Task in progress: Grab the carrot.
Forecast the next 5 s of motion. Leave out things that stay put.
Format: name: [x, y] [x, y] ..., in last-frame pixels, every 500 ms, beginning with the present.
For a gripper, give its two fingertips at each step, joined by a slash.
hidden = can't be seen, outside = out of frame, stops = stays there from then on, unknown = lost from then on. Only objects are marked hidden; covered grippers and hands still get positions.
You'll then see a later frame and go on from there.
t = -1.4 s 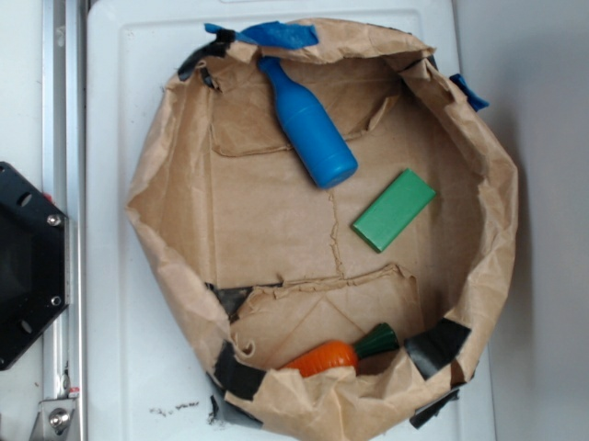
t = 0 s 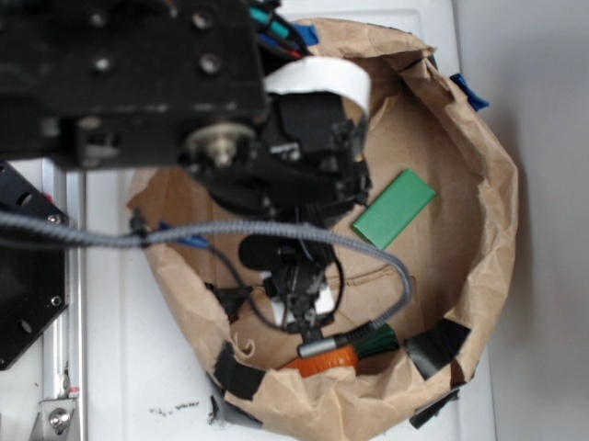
orange toy carrot: [333, 358] [333, 358] [333, 358] [333, 358] [335, 359] [338, 359] [339, 355] [328, 342] [321, 335] [360, 374] [368, 381]
robot's right gripper: [284, 175]/[315, 268] [282, 210]/[305, 296] [293, 262]/[312, 347] [305, 286]/[326, 370] [327, 316]/[343, 401] [362, 329]/[361, 413] [358, 332]/[356, 389] [354, 319]/[353, 374] [347, 244]/[351, 277] [322, 209]/[330, 237] [320, 217]/[337, 284]

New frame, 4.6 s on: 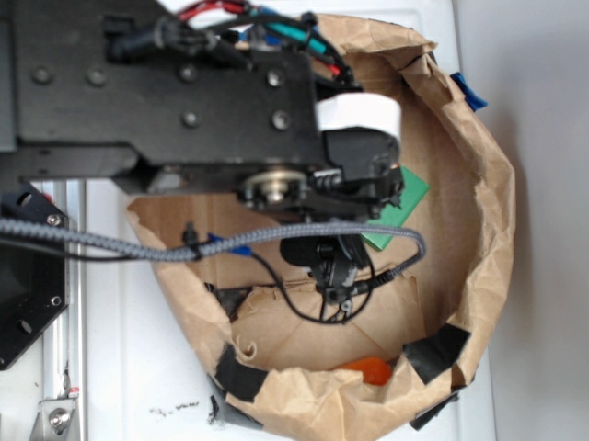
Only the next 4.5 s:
orange toy carrot: [368, 381] [368, 381] [368, 381] [371, 385] [372, 386] [373, 384] [370, 375] [358, 357] [319, 311] [292, 252]
robot's right gripper: [324, 207]/[334, 242] [320, 224]/[338, 299] [324, 283]/[339, 368] [333, 329]/[346, 417] [342, 339]/[354, 426] [367, 341]/[377, 425] [372, 348]/[380, 411] [369, 344]/[378, 406] [347, 280]/[364, 341] [318, 173]/[353, 244]

